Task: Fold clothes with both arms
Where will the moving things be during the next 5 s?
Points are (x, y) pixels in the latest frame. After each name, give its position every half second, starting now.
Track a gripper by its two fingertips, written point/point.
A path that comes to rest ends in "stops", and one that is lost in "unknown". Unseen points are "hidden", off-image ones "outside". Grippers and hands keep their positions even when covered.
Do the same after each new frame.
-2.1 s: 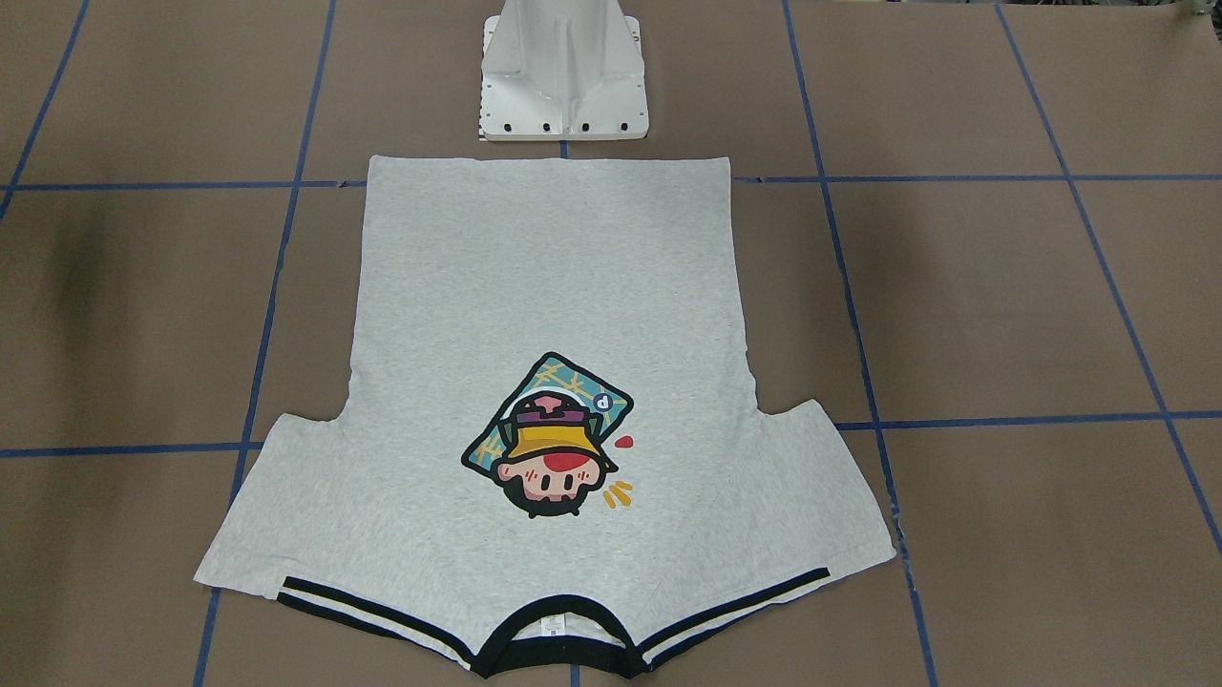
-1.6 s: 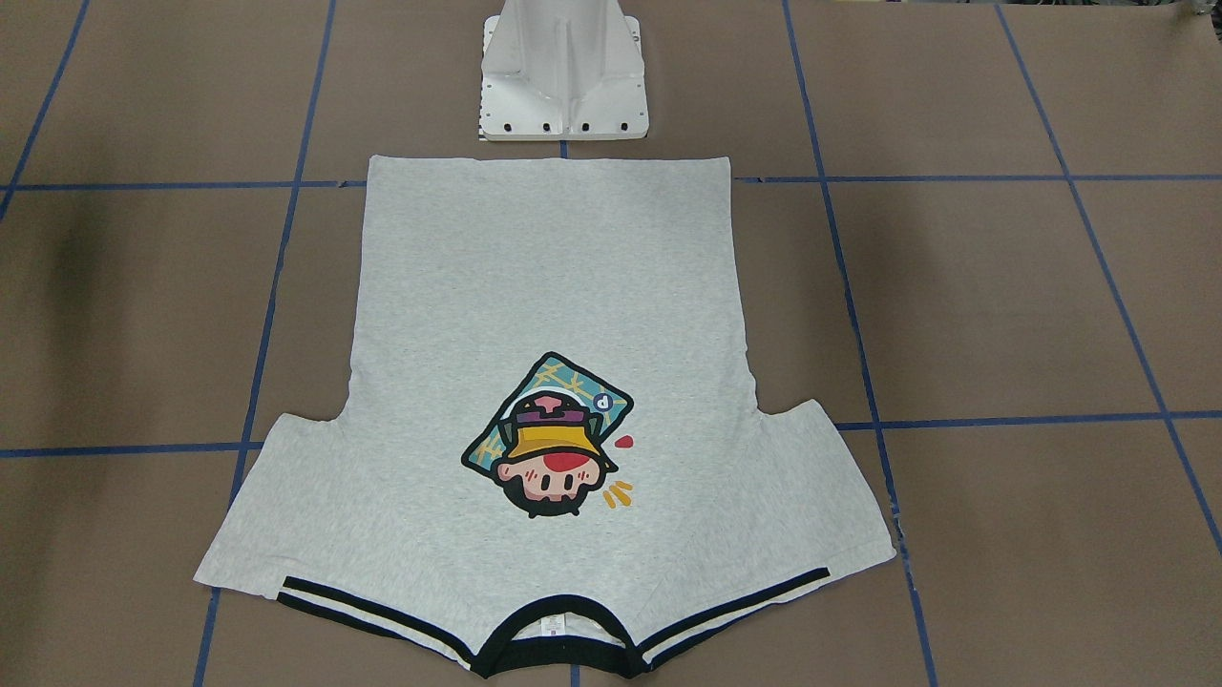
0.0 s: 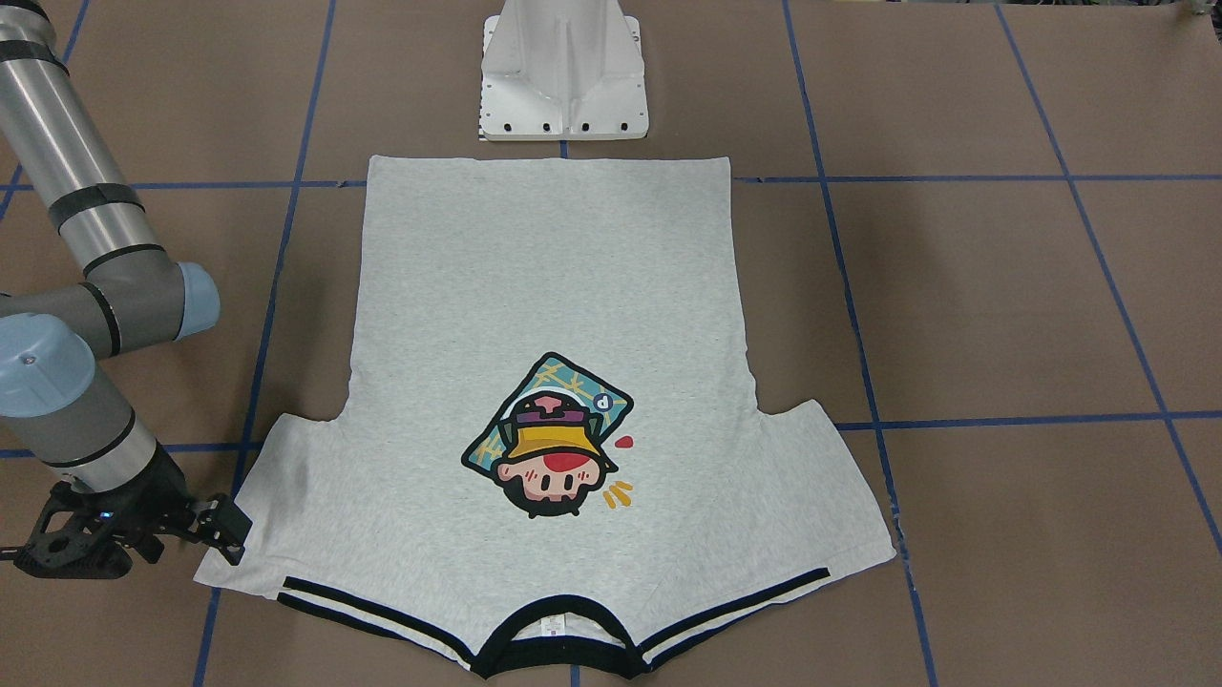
robot's right gripper: (239, 557)/(164, 556) (246, 598)/(194, 588) (223, 596)/(216, 595) (218, 587)/(218, 587) (212, 592)/(189, 588) (221, 593)/(165, 582) (202, 589)/(193, 587) (214, 587)/(213, 587) (332, 563)/(332, 563) (424, 561)/(424, 561) (417, 584)/(417, 584)

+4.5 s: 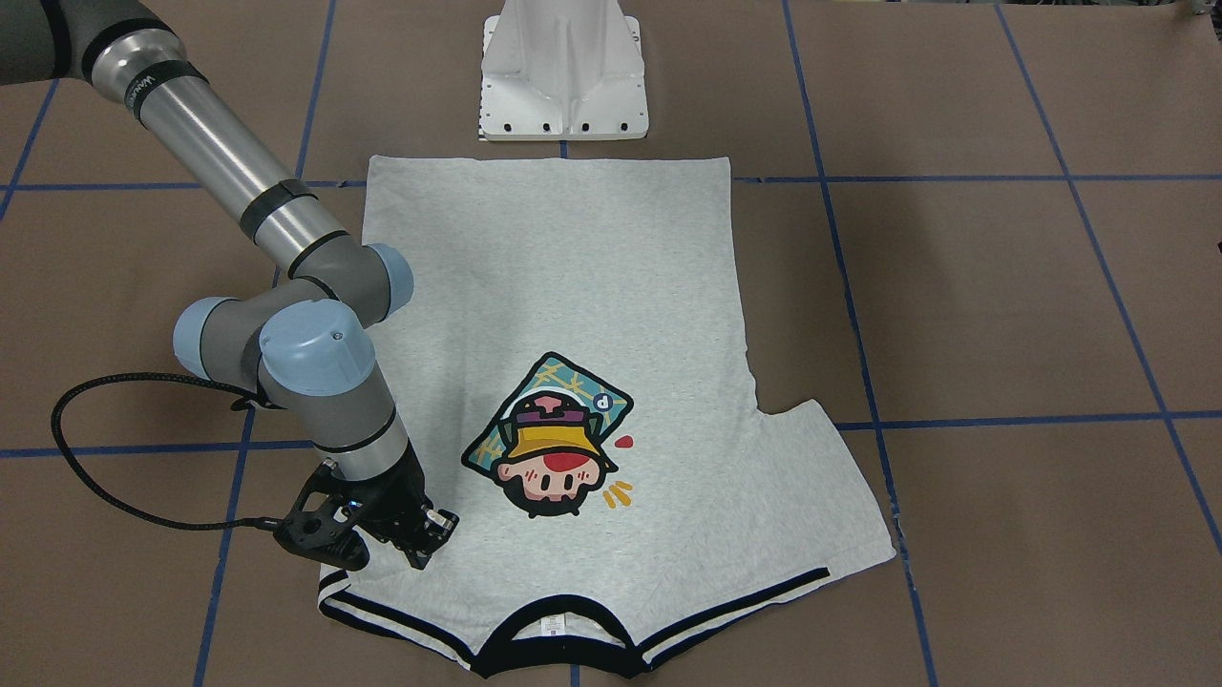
robot's left gripper: outside outside outside/(1219, 260) outside/(1173, 290) (1109, 374)/(1037, 349) (1005, 459)/(935, 444) (969, 540)/(910, 530) (924, 549)/(890, 543) (907, 551)/(881, 547) (903, 553)/(879, 549) (893, 550)/(879, 548)
robot's right gripper: (424, 562)/(423, 562) (417, 585)/(416, 585) (420, 593)/(412, 591) (437, 588)/(372, 574) (433, 502)/(363, 495) (413, 442)/(345, 439) (395, 402)/(328, 406) (389, 391)/(322, 396) (388, 392)/(321, 396) stops

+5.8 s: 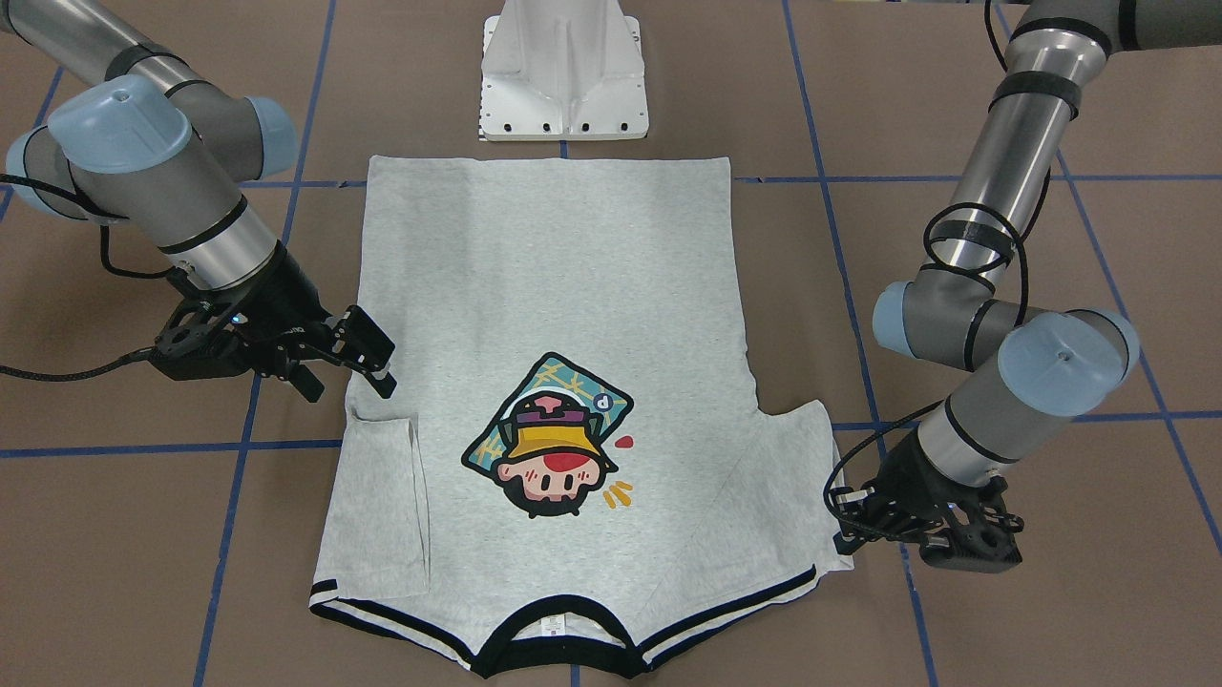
robot's left gripper: (839, 546)/(838, 546) (732, 523)/(731, 523) (718, 551)/(717, 551) (712, 553)/(696, 553) (739, 444)/(679, 436) (707, 295)/(652, 278) (722, 278)/(669, 262) (732, 274)/(680, 258) stops
robot's right gripper: (390, 394)/(323, 398) (394, 393)/(327, 397) (400, 393)/(332, 397) (404, 391)/(337, 396) (418, 382)/(353, 379) (442, 270)/(380, 255) (418, 192)/(367, 169) (412, 175)/(371, 150) (411, 177)/(374, 151) (405, 183)/(371, 158) (400, 179)/(369, 155)

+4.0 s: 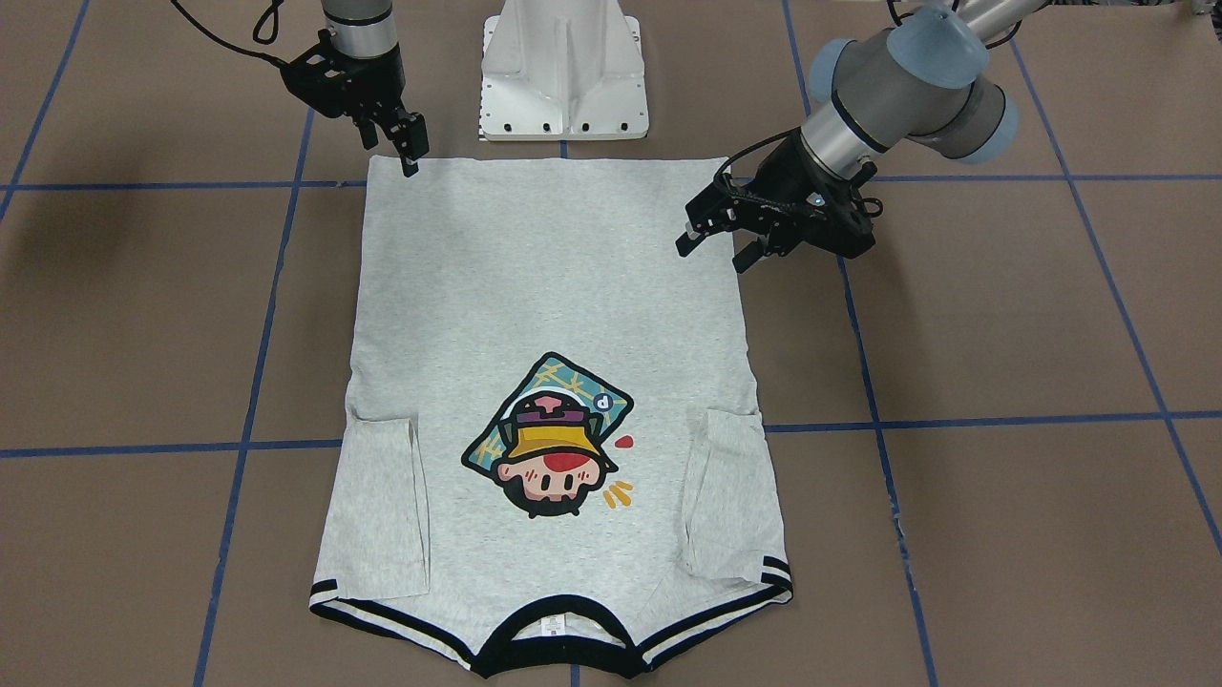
robot's right gripper: (411, 176)/(374, 151) (406, 183)/(372, 158) (400, 180)/(368, 156) (400, 176)/(369, 152) (397, 177)/(369, 154) (393, 176)/(371, 158) (386, 175)/(372, 163) (380, 168)/(380, 168) (380, 175)/(367, 163) stops

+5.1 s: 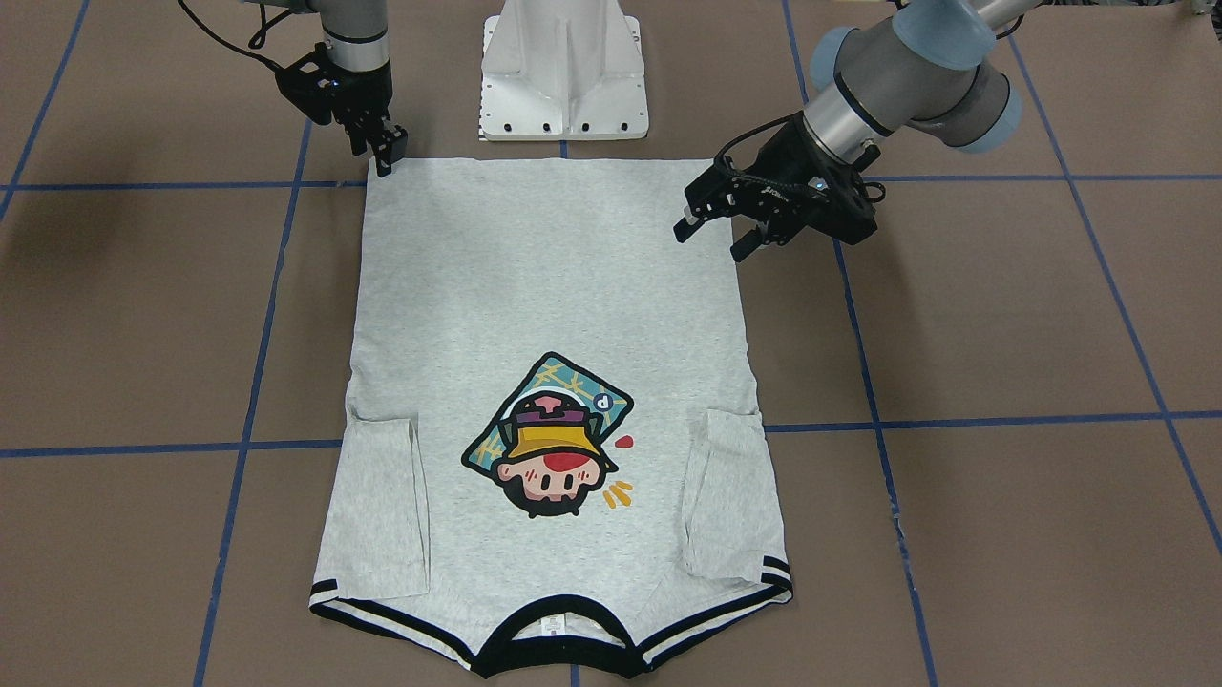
robot's left gripper: (730, 258)/(678, 239) (730, 258)/(678, 239) (730, 257)/(678, 237) (731, 255)/(678, 235) (707, 234)/(655, 225) (712, 161)/(662, 167) (742, 140)/(697, 154) (744, 145)/(701, 161) (738, 149)/(700, 163) (736, 154)/(704, 166) (729, 162)/(711, 169)
robot's right gripper: (385, 177)/(361, 157) (387, 177)/(363, 157) (386, 176)/(367, 160) (382, 164)/(381, 163) (390, 150)/(389, 149) stops

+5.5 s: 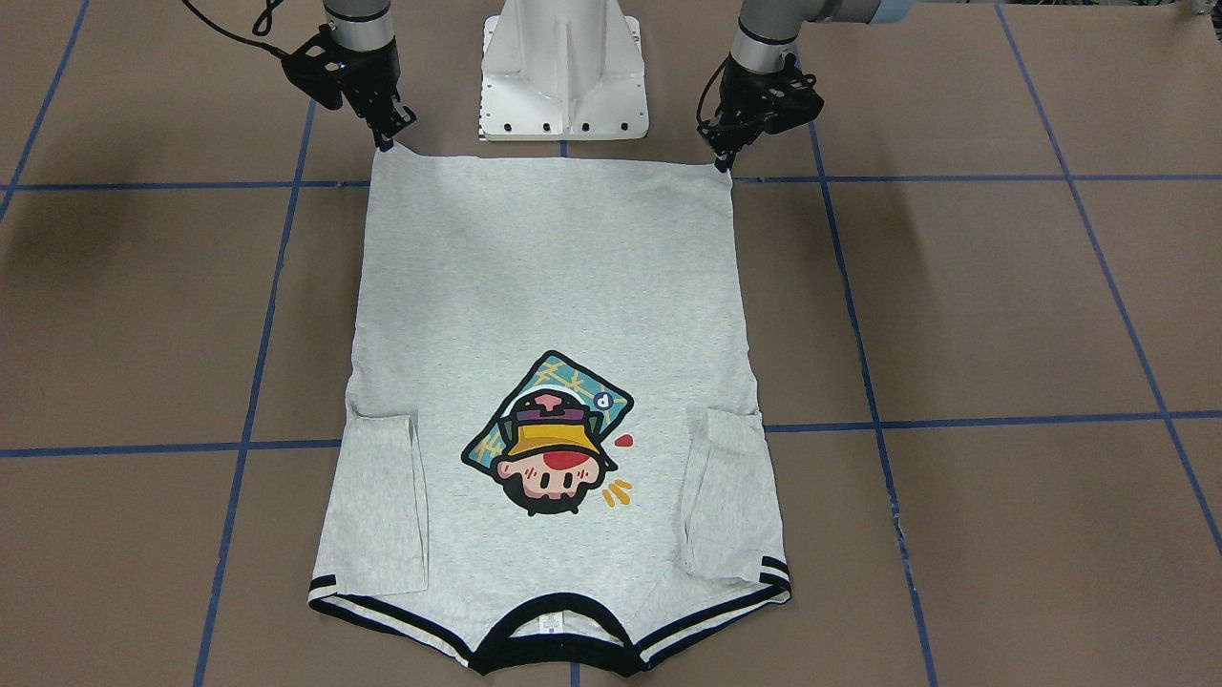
grey T-shirt with cartoon print: (550, 406) (549, 386) (548, 366) (549, 375) (550, 395) (550, 440) (550, 452) (551, 458) stops
robot's left gripper: (719, 170)/(719, 171) (690, 117)/(689, 117) (691, 72)/(691, 72) (693, 78)/(692, 78) (709, 198)/(708, 198) (763, 309)/(762, 309) (771, 399)/(770, 399) (785, 451)/(783, 451) (798, 479)/(796, 479) (794, 493)/(793, 493) (800, 498)/(789, 500)
robot's right gripper: (386, 150)/(385, 150) (390, 135)/(389, 134) (382, 92)/(381, 91) (368, 108)/(366, 107) (365, 200)/(364, 200) (311, 297)/(309, 296) (302, 411)/(301, 410) (323, 487)/(321, 486) (328, 514)/(326, 513) (326, 523)/(324, 522) (329, 526)/(325, 524)

